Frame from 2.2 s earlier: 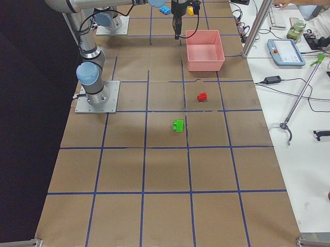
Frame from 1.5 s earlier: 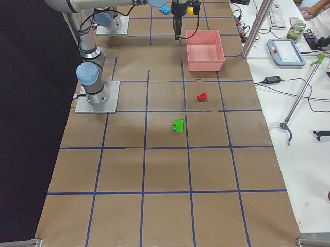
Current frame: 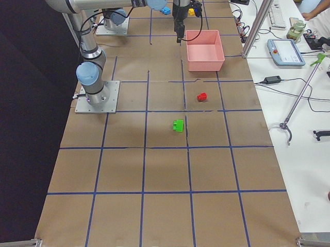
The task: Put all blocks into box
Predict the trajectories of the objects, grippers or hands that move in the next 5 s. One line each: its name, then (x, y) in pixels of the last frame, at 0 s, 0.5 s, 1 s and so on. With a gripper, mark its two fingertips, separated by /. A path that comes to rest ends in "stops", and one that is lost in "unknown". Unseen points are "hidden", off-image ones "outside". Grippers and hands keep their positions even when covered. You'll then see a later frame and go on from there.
green block: (178, 126) (178, 126) (178, 126) (178, 126) (178, 126) (178, 126) (178, 126) (178, 126) (178, 126) (182, 125) (186, 117)
blue block: (165, 10) hidden hidden (165, 10) (166, 9) (169, 6) (174, 2) (184, 2) (197, 6) (202, 24) (204, 34)
robot's left gripper: outside outside/(164, 2) (169, 9)/(163, 12) (167, 12)/(162, 15) (167, 12)/(163, 14) (167, 11)/(163, 13) (171, 5)/(167, 8) outside/(180, 2) (197, 8)/(192, 11) (204, 24)/(200, 28) (202, 37)/(198, 41)
robot's right gripper: (176, 33)/(179, 43) (181, 49)/(182, 60) (184, 78)/(182, 90) (190, 103)/(190, 117) (186, 114)/(188, 127) (182, 117)/(184, 130) (180, 119)/(183, 131) (179, 120)/(182, 132) (180, 121)/(181, 132) (183, 122)/(184, 131) (190, 116)/(191, 126)

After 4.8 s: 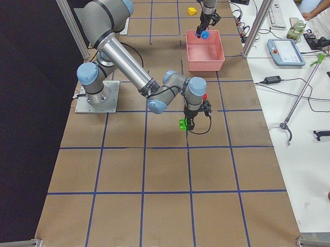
green block: (184, 124) (188, 108) (192, 93) (196, 65) (199, 55) (202, 56) (205, 57) (205, 57) (205, 57) hidden hidden
blue block: (204, 34) hidden hidden (197, 45) (197, 45) (197, 45) (197, 45) (197, 45) (197, 45) hidden hidden
robot's left gripper: (203, 34)/(199, 37) (202, 35)/(198, 39) (201, 13)/(198, 18) (195, 3)/(189, 6) (194, 7)/(187, 9) (194, 11)/(187, 14) (194, 12)/(187, 14) (195, 11)/(188, 14) (194, 13)/(188, 15) (195, 11)/(190, 13) (201, 8)/(195, 10)
robot's right gripper: (187, 121)/(188, 130) (191, 108)/(193, 118) (195, 85)/(198, 95) (199, 61)/(201, 68) (201, 45)/(202, 52) (204, 47)/(205, 54) (205, 46)/(206, 54) (205, 42)/(206, 51) (208, 50)/(210, 60) (206, 66)/(209, 78) (203, 78)/(209, 88)

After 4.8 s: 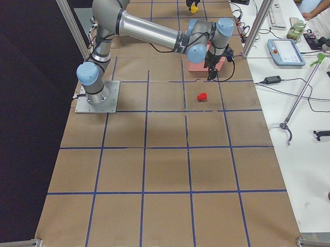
red block: (202, 97) (202, 97) (202, 97) (202, 97) (203, 96) (204, 95) (207, 83) (207, 62) (201, 45) (198, 49) (196, 56)
yellow block: (193, 9) (198, 14) (203, 19) (203, 30) (206, 38) (210, 44) hidden hidden (211, 46) stops
robot's left gripper: (197, 8)/(192, 11) (206, 9)/(199, 11) (206, 20)/(199, 21) (206, 32)/(199, 34) (208, 27)/(197, 30) (199, 5)/(189, 8) outside outside outside stops
robot's right gripper: (204, 73)/(209, 84) (201, 83)/(208, 93) (201, 91)/(208, 101) (200, 94)/(205, 102) (200, 97)/(203, 102) (203, 96)/(206, 100) (208, 86)/(209, 90) (208, 62)/(209, 66) (200, 45)/(200, 49) (197, 45)/(197, 49) (200, 41)/(199, 49)

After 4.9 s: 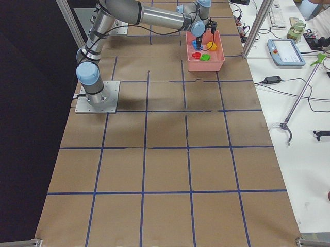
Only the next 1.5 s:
robot's right gripper: (199, 42)/(199, 49) (202, 40)/(201, 49) (188, 41)/(188, 51) (178, 38)/(178, 47)

